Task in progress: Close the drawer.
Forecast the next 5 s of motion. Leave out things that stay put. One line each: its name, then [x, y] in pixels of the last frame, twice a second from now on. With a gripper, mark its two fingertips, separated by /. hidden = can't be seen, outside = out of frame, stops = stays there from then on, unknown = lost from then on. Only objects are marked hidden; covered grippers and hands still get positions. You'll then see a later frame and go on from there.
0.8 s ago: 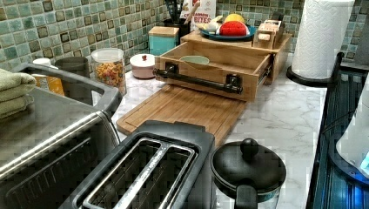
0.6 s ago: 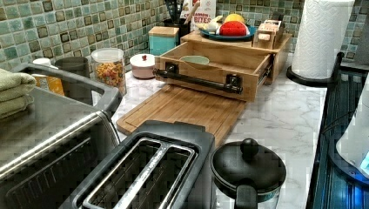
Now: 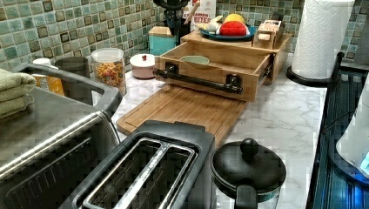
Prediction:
wooden drawer with black handle: [214, 69] [214, 69] [214, 69] [214, 69] [214, 69] [214, 69] [214, 69] [216, 68] [219, 66] [226, 61] [233, 55]
black robot gripper: [176, 35]/[174, 34] [173, 55]/[171, 53] [173, 69]/[171, 67] [173, 83]/[171, 80] [175, 98]/[172, 96] [182, 106]/[179, 104] [193, 109]/[190, 107] [194, 100]/[190, 98] [196, 92]/[193, 90] [205, 84]/[202, 83] [214, 76]/[212, 75]

